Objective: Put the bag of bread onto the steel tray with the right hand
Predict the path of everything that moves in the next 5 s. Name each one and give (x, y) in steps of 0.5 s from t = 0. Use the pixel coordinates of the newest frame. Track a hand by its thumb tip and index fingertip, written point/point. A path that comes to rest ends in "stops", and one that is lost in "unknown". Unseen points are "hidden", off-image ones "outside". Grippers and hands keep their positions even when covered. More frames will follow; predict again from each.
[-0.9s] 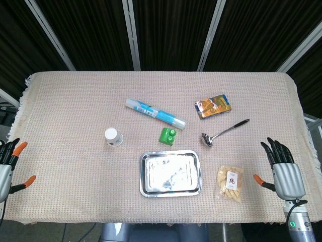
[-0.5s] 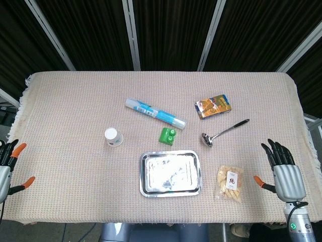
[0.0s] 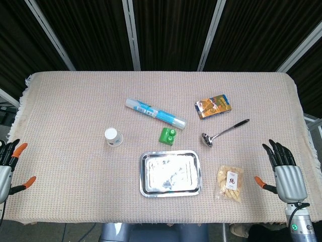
clear bag of bread with white label: (229, 184) (229, 184) (229, 184) (230, 184) (229, 185) (226, 188) (207, 184) (180, 183) (173, 179) (173, 176) (173, 176)
right robot hand: (255, 177)/(263, 144) (247, 185)/(251, 150) (238, 193)/(236, 157) (231, 198)/(225, 164) (229, 198)/(224, 172) (225, 197)/(221, 178) (207, 191)/(202, 172) (181, 189)/(171, 171) (192, 175)/(183, 149) (220, 168)/(216, 136) (243, 174)/(246, 142)

